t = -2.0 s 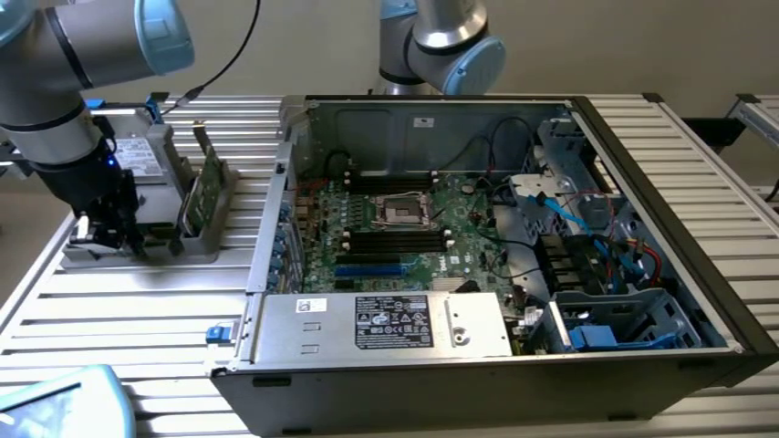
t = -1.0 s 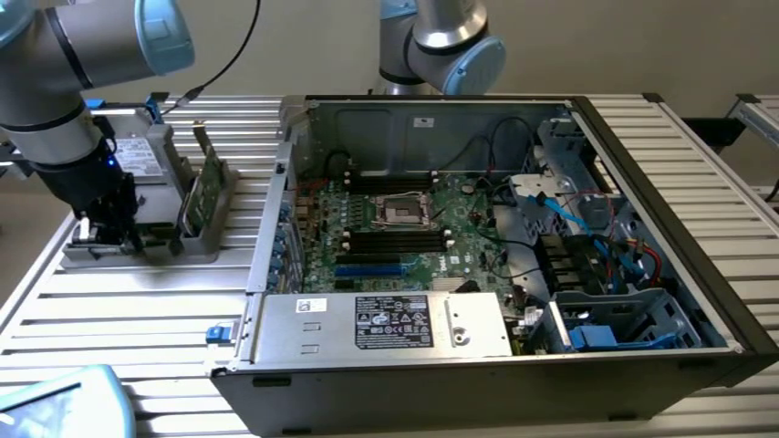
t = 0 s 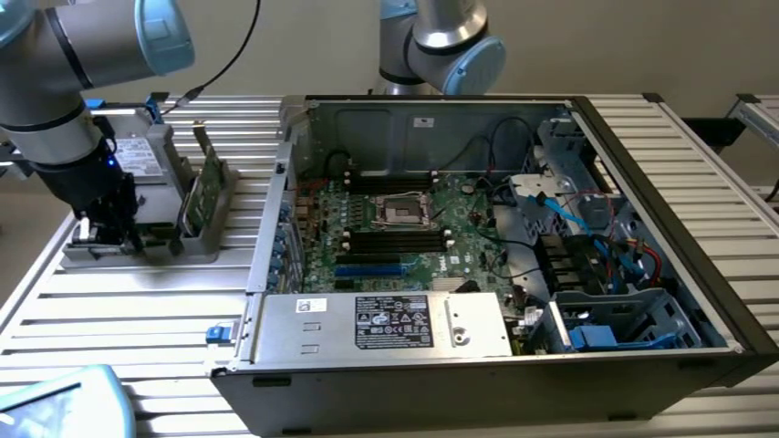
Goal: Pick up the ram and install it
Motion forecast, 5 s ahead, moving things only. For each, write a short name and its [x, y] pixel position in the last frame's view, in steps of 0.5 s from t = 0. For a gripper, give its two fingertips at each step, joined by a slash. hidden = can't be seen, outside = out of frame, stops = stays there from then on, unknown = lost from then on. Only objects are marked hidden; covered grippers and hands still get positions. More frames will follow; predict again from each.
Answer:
green RAM stick: [118, 251] [118, 250] [117, 249] [117, 248] [116, 247] [114, 245] [112, 243] [110, 241] [106, 238] [102, 234] [97, 230]
gripper: [132, 246]/[131, 248] [132, 246]/[131, 248] [131, 245]/[130, 247] [130, 244]/[129, 247] [128, 243]/[127, 245] [126, 242]/[125, 244] [124, 241]/[123, 243] [122, 240]/[121, 242] [120, 238]/[119, 240] [118, 237]/[117, 239] [115, 233]/[114, 235]

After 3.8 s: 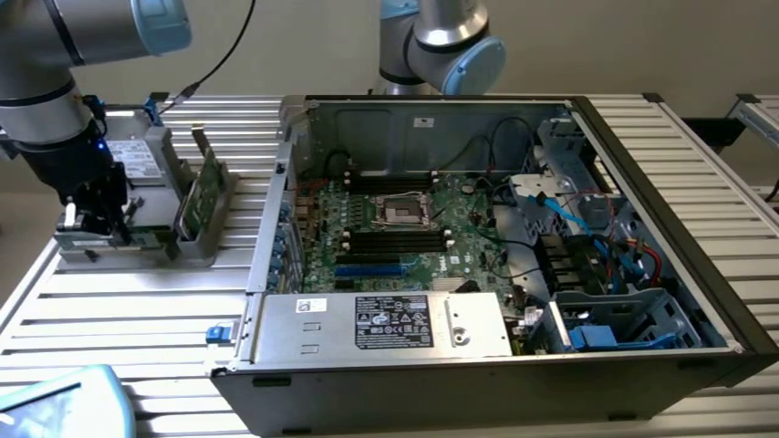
green RAM stick: [108, 240] [104, 236] [99, 231] [94, 227] [89, 221] [85, 208] [80, 194] [79, 181] [86, 168] [92, 160] [98, 154]
gripper: [121, 239]/[120, 241] [119, 237]/[118, 239] [116, 235]/[115, 237] [111, 229]/[110, 231] [104, 219]/[103, 221] [100, 207]/[99, 209] [96, 194]/[95, 196] [98, 179]/[96, 181] [105, 166]/[104, 168] [111, 158]/[110, 160] [118, 152]/[117, 154]

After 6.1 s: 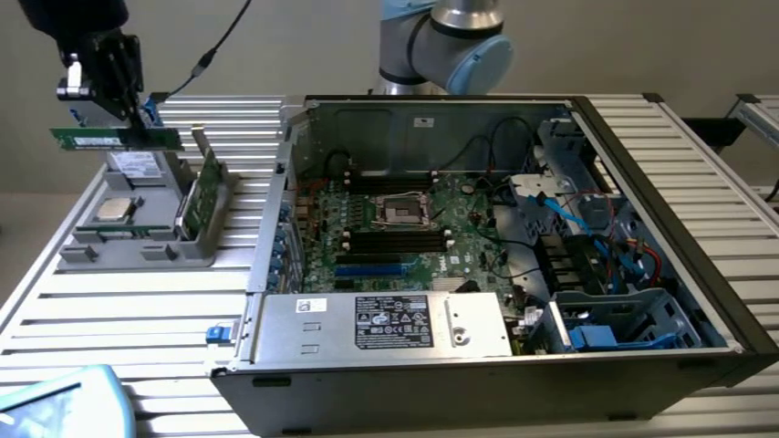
green RAM stick: [117, 139] [128, 126] [139, 114] [152, 106] [166, 98] [185, 91] [205, 84] [226, 77] [246, 70] [268, 64] [290, 60]
gripper: [137, 138]/[136, 140] [149, 124]/[148, 126] [160, 113]/[159, 115] [173, 105]/[172, 107] [188, 96]/[187, 98] [207, 89]/[207, 91] [227, 83]/[227, 85] [247, 76]/[247, 78] [268, 69]/[268, 71] [289, 63]/[289, 65] [311, 60]/[311, 62]

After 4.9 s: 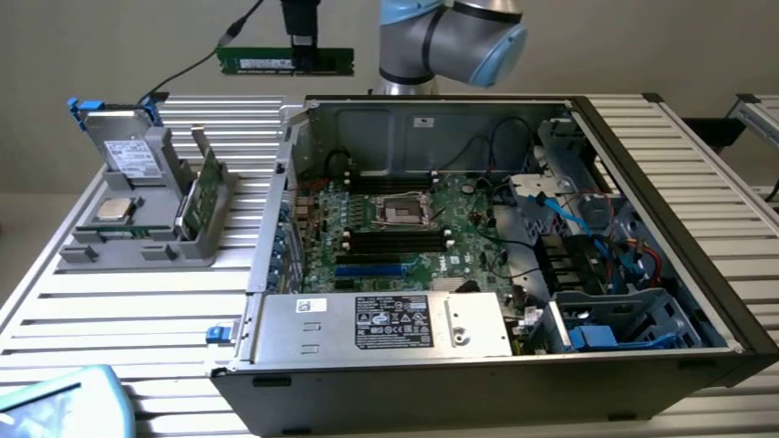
green RAM stick: [286, 61] [308, 58] [328, 55] [342, 55] [353, 55] [375, 51] [391, 49] [397, 50] [403, 50] [409, 51] [411, 57]
gripper: [307, 61]/[307, 63] [329, 57]/[329, 59] [349, 55]/[350, 57] [362, 55]/[363, 57] [377, 54]/[377, 56] [396, 51]/[397, 53] [411, 48]/[411, 50] [413, 48]/[413, 50] [416, 48]/[416, 50] [427, 49]/[428, 51] [428, 56]/[429, 58]

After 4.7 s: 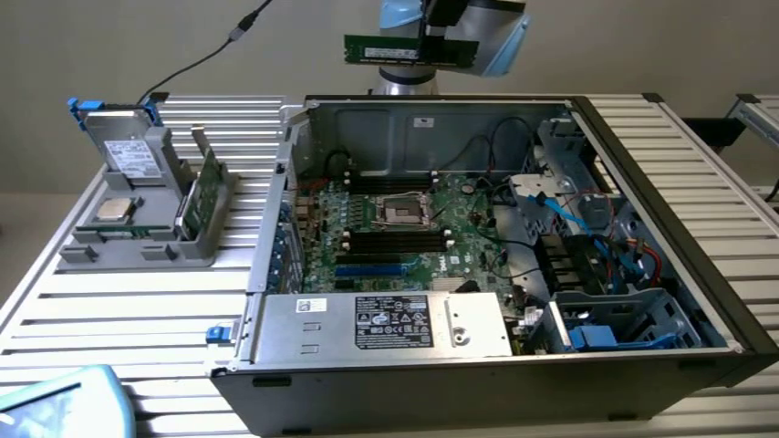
green RAM stick: [411, 51] [411, 60] [411, 69] [411, 78] [412, 83] [412, 87] [412, 92] [413, 97] [413, 97] [412, 100] [409, 106]
gripper: [428, 52]/[429, 54] [428, 60]/[429, 62] [428, 68]/[429, 70] [428, 79]/[428, 81] [426, 89]/[427, 91] [428, 94]/[428, 96] [429, 97]/[429, 100] [429, 97]/[429, 100] [429, 97]/[429, 100] [428, 99]/[429, 101] [424, 106]/[425, 108]

